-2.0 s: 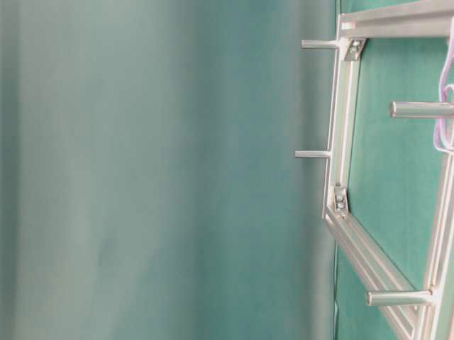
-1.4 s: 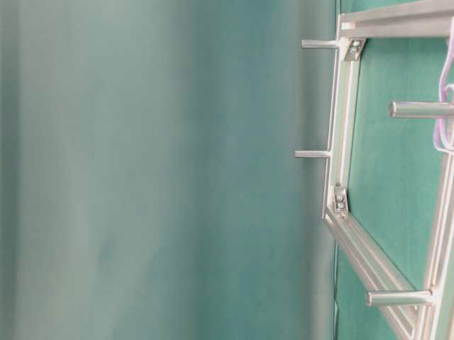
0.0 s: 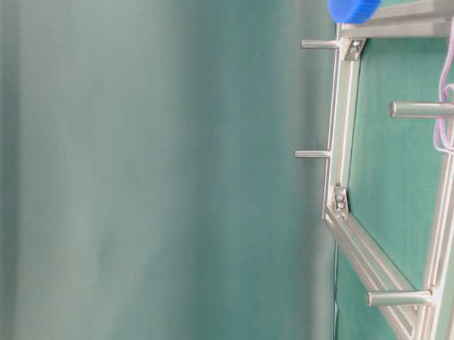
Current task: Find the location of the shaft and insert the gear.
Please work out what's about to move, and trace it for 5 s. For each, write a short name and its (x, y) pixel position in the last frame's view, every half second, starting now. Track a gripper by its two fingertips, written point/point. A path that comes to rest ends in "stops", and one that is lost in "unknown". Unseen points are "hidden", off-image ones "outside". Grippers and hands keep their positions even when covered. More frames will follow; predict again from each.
blue plastic gear: (355, 3) (374, 20) (376, 68) (392, 74) (394, 96) (399, 123) (386, 133) (374, 117) (383, 106) (395, 102) (393, 105)
black robot gripper: outside (365, 1)/(353, 6) (370, 63)/(355, 62) (389, 69)/(370, 68) (392, 96)/(373, 93) (396, 130)/(377, 123) (383, 138)/(365, 133) (371, 120)/(354, 117) (380, 107)/(360, 107) (393, 100)/(368, 103) (392, 102)/(367, 105)

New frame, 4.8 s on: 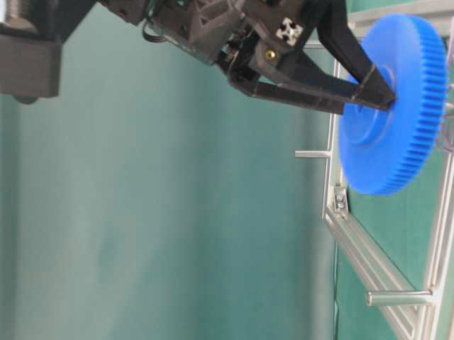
blue plastic gear: (393, 104) (394, 106) (394, 106) (394, 107) (393, 107) (392, 107) (390, 107) (397, 106) (413, 104) (429, 105) (438, 105)
black robot gripper: (392, 101)/(367, 105) (392, 102)/(367, 106) (392, 103)/(367, 107) (391, 105)/(368, 108) (390, 108)/(369, 110) (389, 109)/(368, 110) (387, 109)/(366, 109) (393, 107)/(372, 107) (411, 105)/(390, 105) (433, 106)/(410, 105) (426, 110)/(404, 108)

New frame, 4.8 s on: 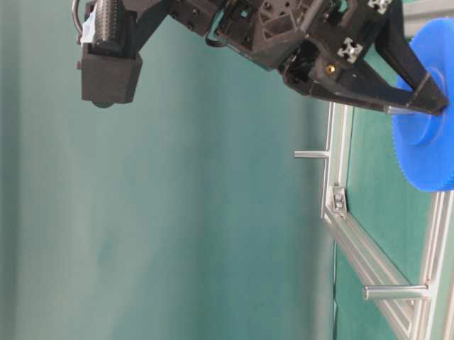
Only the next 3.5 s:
black robot gripper: (445, 106)/(421, 105) (400, 115)/(380, 113) (343, 101)/(325, 101) (286, 62)/(269, 70) outside outside outside outside

